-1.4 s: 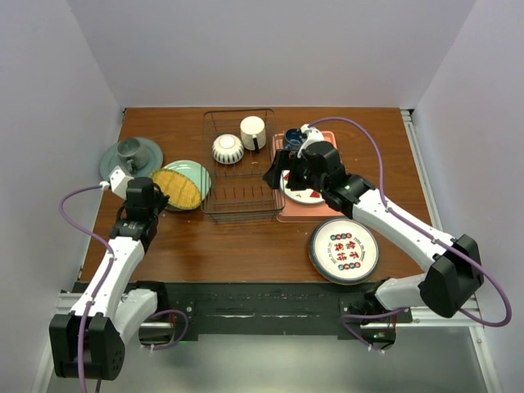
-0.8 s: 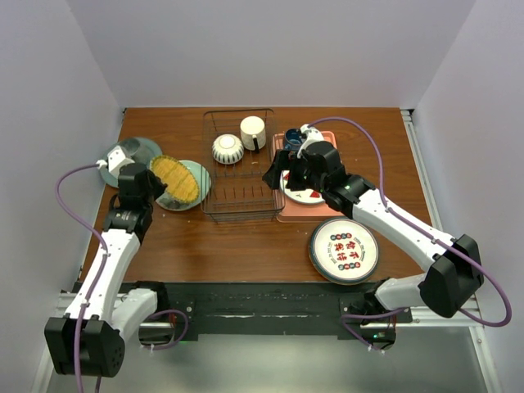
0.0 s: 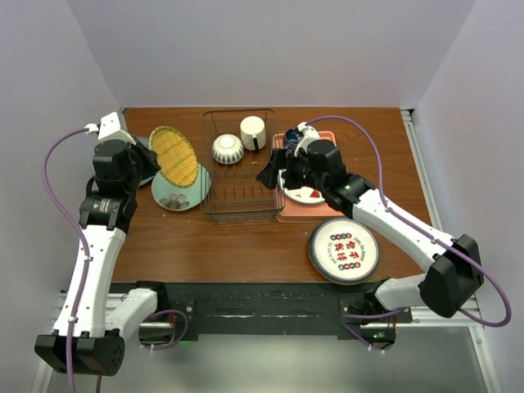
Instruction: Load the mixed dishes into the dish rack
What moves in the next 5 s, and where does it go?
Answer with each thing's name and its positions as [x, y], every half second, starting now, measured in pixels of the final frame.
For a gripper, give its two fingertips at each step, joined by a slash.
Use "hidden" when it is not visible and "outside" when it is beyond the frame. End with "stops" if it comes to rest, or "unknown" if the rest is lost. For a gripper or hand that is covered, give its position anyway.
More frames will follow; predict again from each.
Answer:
yellow woven plate: [173, 156] [195, 158] [218, 159] [229, 163] [227, 171] [215, 173] [201, 168] [206, 167] [210, 168] [214, 173] [217, 177]
robot's left gripper: [153, 154]/[155, 153] [185, 154]/[187, 153] [202, 157]/[203, 157] [199, 158]/[205, 157] [203, 169]/[208, 169] [200, 171]/[201, 172] [172, 157]/[173, 157] [189, 157]/[190, 157] [192, 161]/[193, 161] [198, 165]/[199, 165] [202, 167]/[205, 167]
robot's right gripper: [258, 177]/[282, 174] [241, 177]/[259, 174] [243, 175]/[249, 174] [246, 175]/[247, 175] [244, 185]/[245, 185] [243, 194]/[256, 191] [272, 175]/[297, 173] [278, 174]/[304, 174] stops

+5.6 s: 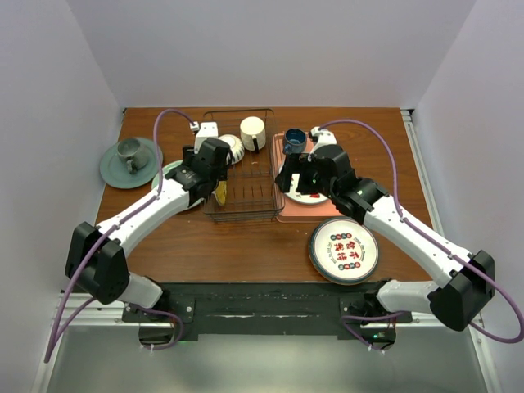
mint green flower plate: [182, 186] [182, 186] [182, 186] [182, 186] [182, 186] [182, 183] [181, 183] [176, 189] [169, 190] [165, 182] [161, 159]
robot's left gripper: [195, 169]/[216, 168] [182, 162]/[213, 158] [153, 185]/[176, 167] [158, 216]/[176, 195] [163, 220]/[178, 199] [172, 208]/[178, 196] [172, 201]/[172, 201] [163, 208]/[163, 208] [151, 207]/[151, 206] [147, 195]/[147, 195] [139, 175]/[139, 175]
robot's right gripper: [277, 179]/[304, 179] [281, 179]/[308, 179] [285, 181]/[312, 181] [286, 186]/[314, 186] [286, 187]/[313, 186] [288, 186]/[315, 186] [290, 185]/[317, 185] [287, 187]/[314, 186] [279, 186]/[304, 184] [271, 191]/[293, 188] [261, 195]/[281, 190]

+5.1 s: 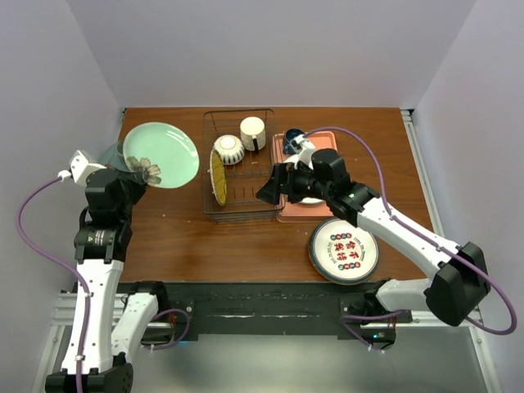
mint green flower plate: [161, 155] [195, 154] [215, 162] [222, 161] [223, 170] [225, 178] [224, 179] [222, 158] [221, 140] [229, 144] [224, 152]
robot's left gripper: [139, 173]/[139, 173] [166, 168]/[166, 168] [186, 173]/[186, 173] [190, 173]/[192, 172] [194, 173]/[202, 173] [199, 173]/[200, 173] [191, 170]/[193, 170] [167, 142]/[170, 141] [198, 131]/[201, 130] [213, 131]/[216, 131] [207, 137]/[210, 137]
robot's right gripper: [257, 194]/[277, 190] [232, 177]/[249, 170] [227, 165]/[240, 160] [236, 163]/[238, 163] [237, 170]/[238, 170] [237, 178]/[238, 179] [238, 185]/[252, 186] [267, 173]/[291, 175] [274, 173]/[299, 176] stops

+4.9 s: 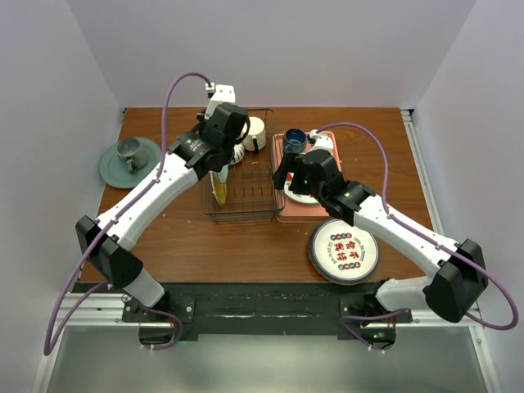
mint green flower plate: [224, 151] [224, 164] [225, 169] [227, 173] stops
robot's left gripper: [207, 136]/[211, 136] [212, 149]/[215, 150] [219, 158]/[222, 158] [215, 163]/[226, 163] [206, 156]/[226, 157] [232, 157]/[256, 162] [283, 201]/[302, 211] [314, 237]/[331, 246] [305, 241]/[323, 248] [299, 241]/[318, 248] [302, 242]/[309, 245]
robot's right gripper: [274, 176]/[300, 179] [275, 176]/[300, 179] [275, 176]/[300, 179] [275, 177]/[301, 180] [275, 178]/[301, 181] [306, 191]/[334, 198] [333, 206]/[361, 218] [348, 196]/[376, 210] [365, 191]/[393, 207] [363, 194]/[391, 209] [361, 195]/[389, 210]

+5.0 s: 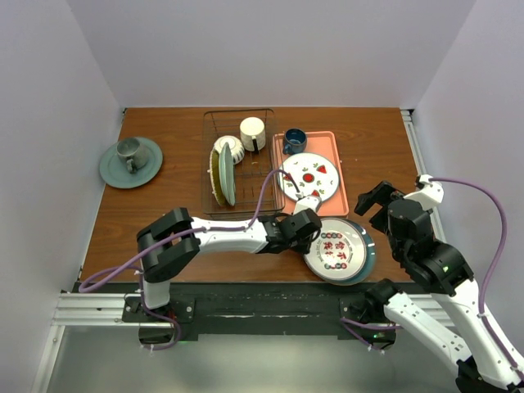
white plate with red characters: [335, 250] [334, 248] [333, 246] [332, 244] [332, 227] [315, 200] [320, 193] [326, 197] [323, 195] [314, 201] [288, 184]
robot's left gripper: [302, 242]/[309, 245] [302, 241]/[307, 243] [302, 236]/[306, 238] [309, 230]/[311, 231] [309, 210]/[309, 210] [290, 189]/[290, 189] [290, 179]/[290, 179] [294, 183]/[294, 183] [294, 183]/[297, 184] [296, 190]/[296, 190] [276, 180]/[277, 181]
robot's right gripper: [361, 195]/[389, 210] [361, 194]/[389, 209] [361, 193]/[388, 208] [355, 193]/[383, 207] [354, 193]/[381, 207] [350, 197]/[380, 209] [334, 198]/[360, 203] [354, 196]/[355, 196] [348, 191]/[349, 191] [339, 192]/[340, 192] [335, 186]/[361, 195]

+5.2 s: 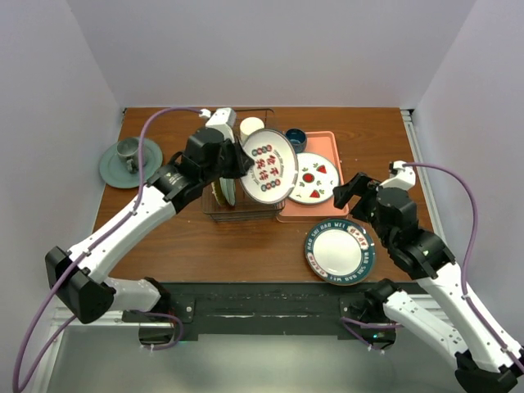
white plate with red characters: [269, 166] [236, 155] [234, 167] [233, 171] [236, 170] stops
robot's left gripper: [251, 162]/[253, 162] [221, 151]/[222, 150] [221, 160]/[223, 160] [226, 163]/[228, 163] [225, 162]/[229, 162] [224, 162]/[230, 162] [229, 165]/[237, 166] [218, 163]/[242, 166] [223, 162]/[255, 168] [263, 194]/[286, 206] [281, 235]/[300, 244]
robot's right gripper: [336, 188]/[362, 198] [337, 188]/[363, 198] [334, 190]/[361, 199] [333, 191]/[359, 201] [332, 192]/[358, 202] [330, 192]/[357, 202] [330, 192]/[356, 202] [330, 192]/[356, 202] [328, 200]/[354, 209] [307, 223]/[330, 226] [314, 219]/[338, 222]

